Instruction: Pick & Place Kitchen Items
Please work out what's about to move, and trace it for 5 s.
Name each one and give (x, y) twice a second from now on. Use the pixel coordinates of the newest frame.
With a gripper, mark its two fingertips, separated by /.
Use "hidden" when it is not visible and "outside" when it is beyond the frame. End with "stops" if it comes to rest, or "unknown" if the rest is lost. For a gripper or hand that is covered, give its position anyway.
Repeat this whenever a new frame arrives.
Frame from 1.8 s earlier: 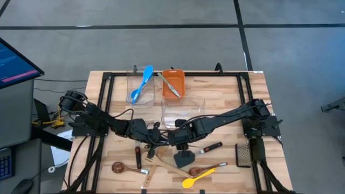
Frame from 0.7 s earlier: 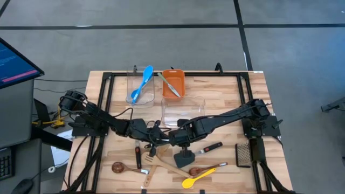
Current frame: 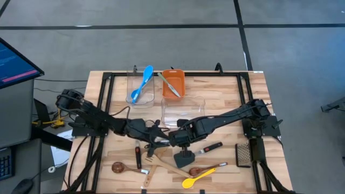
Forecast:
knife with white and blue handle: (170, 141) (172, 137) (168, 121) (160, 96) (157, 75) (159, 68) (164, 69) (168, 72) (168, 75) (171, 79) (170, 79)
robot's left gripper: (171, 141)/(170, 146) (155, 134)/(154, 138) (141, 130)/(141, 130) (138, 129)/(138, 129) (139, 127)/(139, 127) stops
robot's right gripper: (179, 142)/(179, 141) (181, 140)/(181, 140) (173, 126)/(173, 125) (163, 97)/(163, 97) (157, 75)/(157, 75) (160, 66)/(160, 66) (163, 71)/(163, 70) (168, 74)/(168, 74) (168, 78)/(168, 78) (171, 80)/(171, 80) (170, 79)/(171, 79)

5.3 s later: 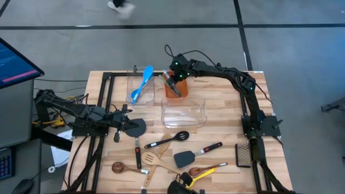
robot's left gripper: (139, 126)/(139, 126) (139, 126)/(139, 126) (139, 126)/(139, 126) (139, 126)/(139, 126) (139, 126)/(139, 126) (141, 126)/(141, 126) (155, 123)/(155, 123) (170, 128)/(170, 128) (175, 128)/(175, 128) (181, 126)/(181, 126) (169, 134)/(169, 134)
robot's right gripper: (169, 80)/(171, 78) (173, 70)/(173, 70) (177, 88)/(177, 88) (179, 108)/(179, 108) (183, 126)/(183, 126) (195, 123)/(195, 123) (208, 118)/(208, 118) (213, 123)/(213, 123) stops

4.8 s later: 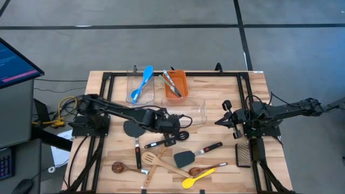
black slotted spoon: (169, 139) (169, 139) (169, 139) (169, 139) (169, 139) (169, 139) (169, 139) (168, 138) (167, 136) (168, 135) (170, 131)
robot's left gripper: (173, 128)/(173, 128) (169, 136)/(169, 136) (169, 139)/(169, 139) (163, 141)/(164, 143) (160, 139)/(162, 145) (154, 141)/(157, 146) (155, 140)/(157, 145) (154, 141)/(157, 146) (154, 143)/(155, 144) (154, 146)/(155, 148) (158, 139)/(158, 141)

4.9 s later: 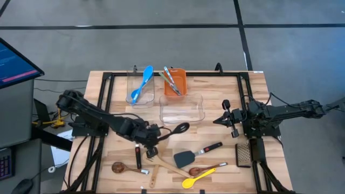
black slotted spoon: (170, 135) (167, 115) (158, 87) (153, 70) (147, 73) (140, 78) (137, 81) (141, 84) stops
robot's left gripper: (157, 141)/(158, 143) (157, 122)/(158, 124) (152, 94)/(153, 96) (147, 81)/(148, 82) (143, 83)/(145, 84) (137, 88)/(138, 89) (135, 92)/(137, 93) (135, 92)/(139, 93) (136, 88)/(139, 89) (137, 84)/(139, 86) (145, 88)/(146, 89)

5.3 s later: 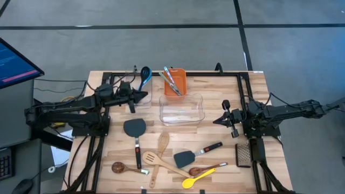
robot's left gripper: (148, 93)/(148, 93) (150, 104)/(150, 104) (151, 114)/(151, 114) (159, 129)/(159, 129) (158, 137)/(158, 137) (158, 137)/(158, 137) (155, 124)/(155, 124) (155, 115)/(155, 115) stops
robot's right gripper: (213, 122)/(213, 122) (213, 122)/(213, 122) (213, 122)/(213, 122) (213, 122)/(213, 122) (213, 122)/(213, 122) (213, 117)/(213, 117) (208, 122)/(208, 122) (204, 129)/(204, 129) (203, 142)/(203, 142) (201, 146)/(200, 144) (203, 152)/(201, 146)

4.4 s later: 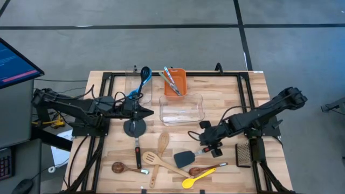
dark rectangular spatula: (196, 154) (196, 154) (196, 154) (196, 154) (196, 154) (192, 153) (185, 144) (178, 127) (171, 110) (166, 97) (164, 94)
robot's left gripper: (154, 113)/(154, 113) (154, 113)/(154, 113) (154, 113)/(154, 113) (154, 113)/(154, 113) (154, 113)/(154, 113) (151, 111)/(151, 111) (141, 107)/(141, 107) stops
robot's right gripper: (201, 145)/(201, 145) (202, 150)/(200, 144) (206, 155)/(204, 149) (205, 153)/(204, 150) (206, 153)/(205, 150) (205, 153)/(203, 149) (193, 145)/(192, 141) (182, 128)/(181, 123) (179, 111)/(178, 107) (173, 99)/(173, 95) (170, 96)/(170, 92)

